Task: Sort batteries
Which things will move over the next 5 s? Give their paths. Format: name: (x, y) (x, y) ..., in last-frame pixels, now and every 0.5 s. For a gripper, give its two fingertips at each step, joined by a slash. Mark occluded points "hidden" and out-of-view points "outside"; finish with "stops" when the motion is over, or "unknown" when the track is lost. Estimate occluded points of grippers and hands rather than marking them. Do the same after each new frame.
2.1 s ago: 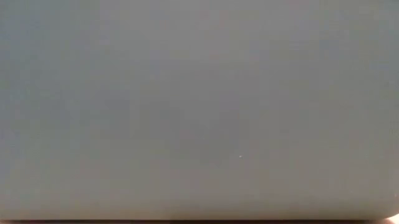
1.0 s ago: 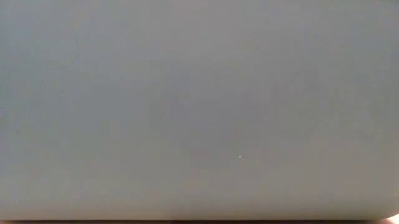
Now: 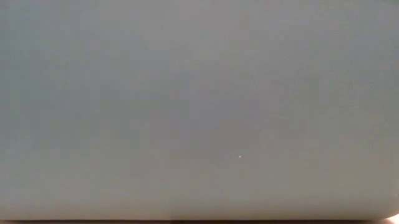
grey plastic bin: (199, 105) (199, 105) (199, 105) (204, 105) (212, 105) (217, 105) (217, 105) (224, 105) (241, 105) (265, 106) (265, 106)

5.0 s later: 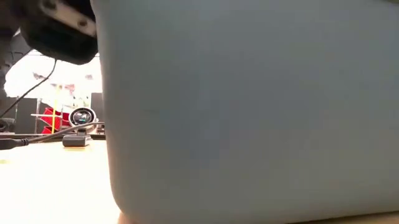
grey plastic bin: (265, 106) (282, 106) (292, 106) stops
left gripper: outside (66, 149)/(3, 142) (70, 170)/(4, 160) (30, 192)/(0, 180) (7, 202)/(0, 190) outside outside outside outside outside outside
right gripper: outside outside (190, 134)/(199, 131) (190, 134)/(199, 131) (190, 134)/(199, 131) (188, 135)/(198, 131) (186, 136)/(195, 132) (180, 136)/(188, 132) (173, 136)/(181, 131) (169, 134)/(177, 129) (171, 135)/(181, 130)

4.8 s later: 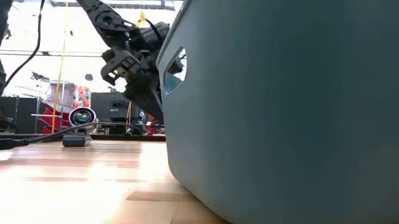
right gripper: (168, 131)/(177, 126) (174, 142)/(187, 135) (178, 149)/(196, 142) (181, 146)/(201, 138) (187, 149)/(204, 141) (190, 149)/(203, 142) (194, 147)/(202, 143) (198, 145)/(204, 142) (194, 143)/(199, 140) (184, 139)/(189, 136) (182, 128)/(185, 126)

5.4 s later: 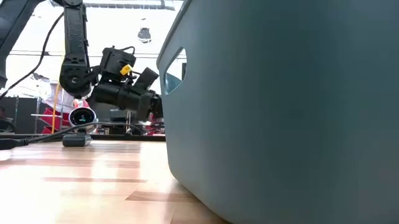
right gripper: (183, 116)/(186, 114) (174, 98)/(176, 96) (169, 108)/(171, 106) (162, 102)/(163, 99) (163, 109)/(165, 106) (177, 126)/(184, 122) (194, 133)/(207, 129) (184, 153)/(200, 149) (188, 153)/(204, 151) (188, 156)/(205, 153) (189, 159)/(207, 155)

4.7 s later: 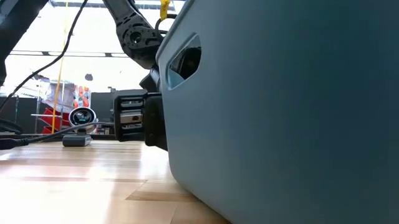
grey plastic bin: (294, 106) (296, 106) (298, 106) (300, 106) stops
right gripper: (190, 156)/(207, 152) (188, 161)/(207, 156) (195, 163)/(213, 158) (201, 165)/(219, 160) (208, 166)/(226, 161) (218, 165)/(234, 160) (229, 163)/(243, 158) (234, 161)/(247, 156) (237, 158)/(250, 153) (241, 155)/(253, 150) (237, 161)/(248, 156)

